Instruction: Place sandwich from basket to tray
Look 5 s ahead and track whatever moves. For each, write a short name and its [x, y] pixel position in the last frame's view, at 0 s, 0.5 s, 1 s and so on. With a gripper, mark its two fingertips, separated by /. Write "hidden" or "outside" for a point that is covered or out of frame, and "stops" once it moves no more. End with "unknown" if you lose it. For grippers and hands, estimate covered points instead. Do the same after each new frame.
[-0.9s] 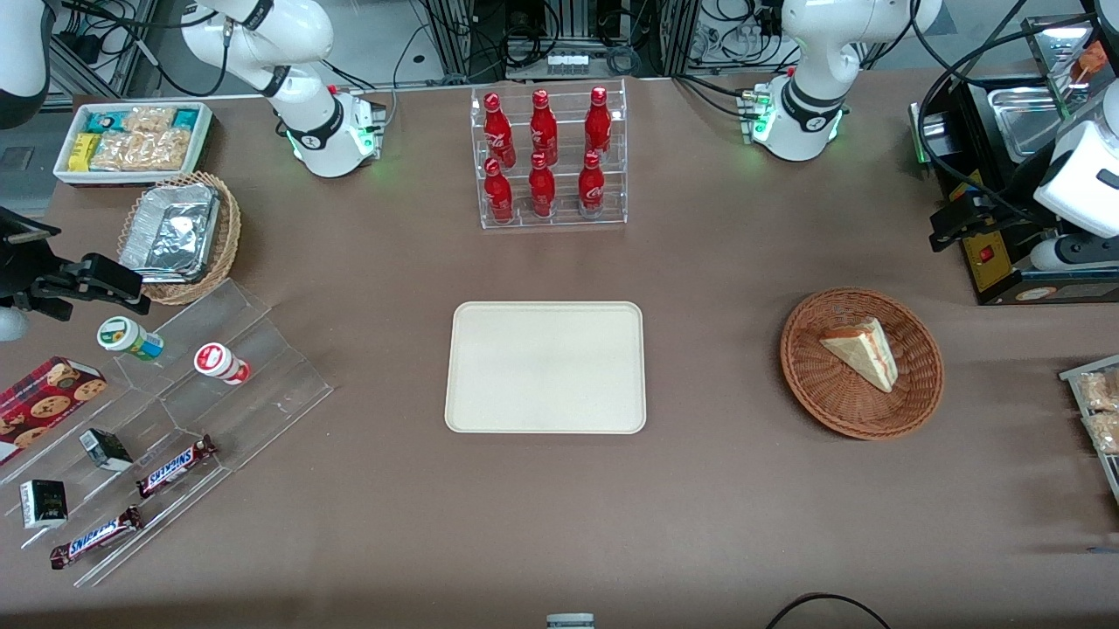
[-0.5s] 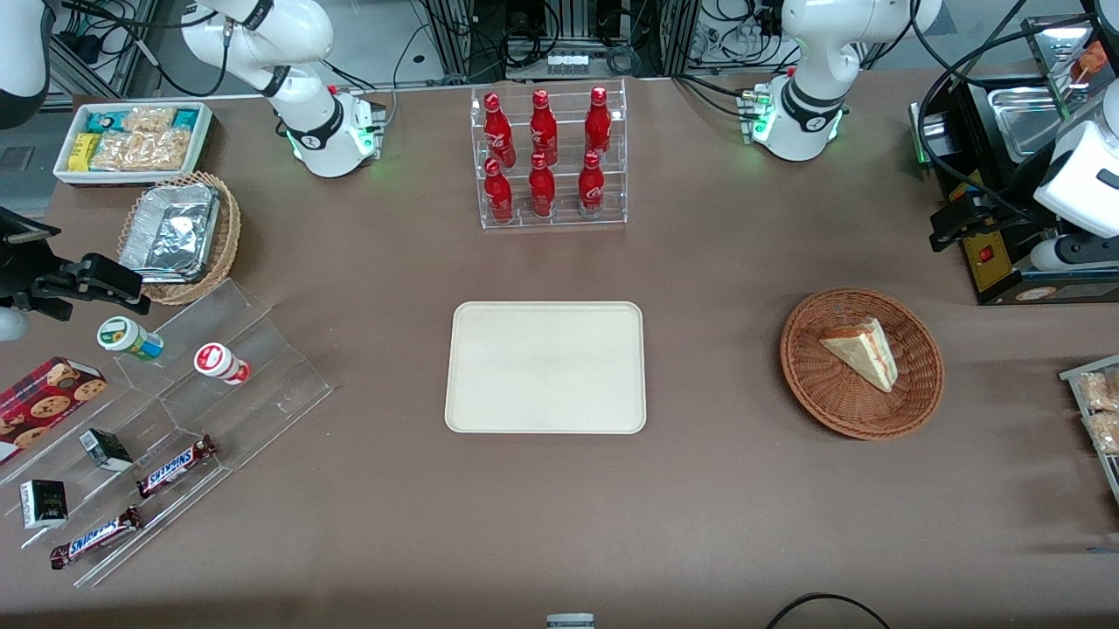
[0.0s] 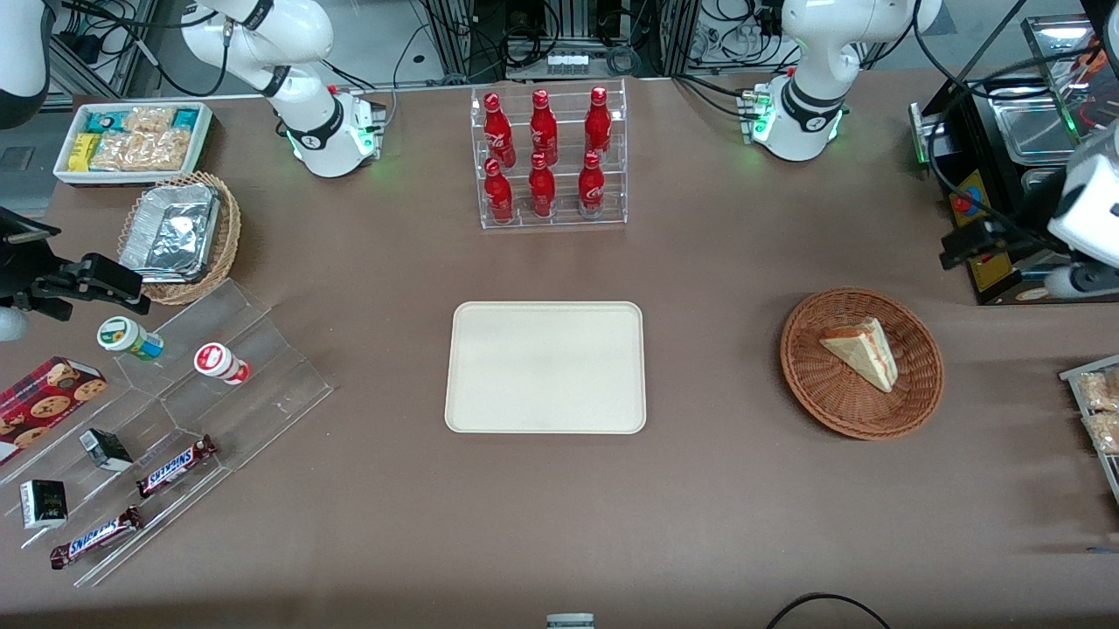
triangular sandwich: [864, 351] [864, 351] [864, 351] [864, 351] [864, 351] [864, 351] [864, 350] [870, 343] [862, 341] [766, 353] [667, 359]
gripper: [946, 263]/[1016, 252] [957, 312]/[1029, 301] [935, 345]/[1000, 328] [919, 363]/[972, 339] [879, 370]/[916, 337] [866, 362]/[894, 328] [855, 357]/[879, 328] [862, 344]/[876, 328] [863, 339]/[879, 331] [757, 343]/[774, 340] [648, 338]/[665, 337]

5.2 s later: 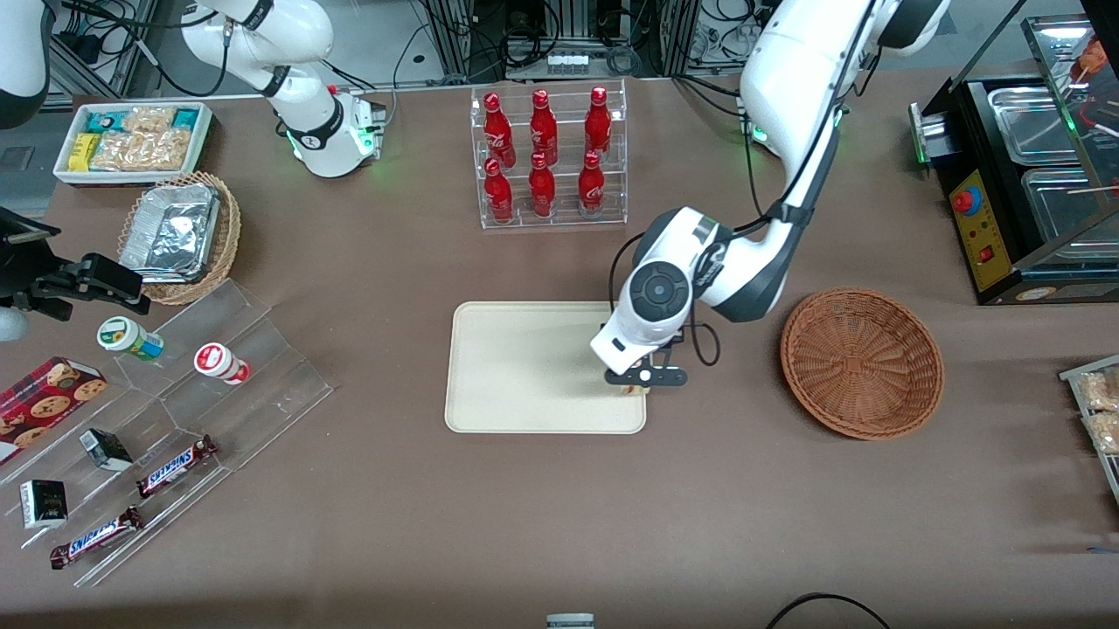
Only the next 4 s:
gripper: [630, 343]/[646, 343] [609, 356]/[627, 357] [605, 356]/[623, 357] [604, 364]/[641, 364] [688, 341]/[745, 331] [817, 338]/[876, 320] [882, 280]/[948, 264] [940, 219]/[1013, 206] [964, 203]/[1041, 193]

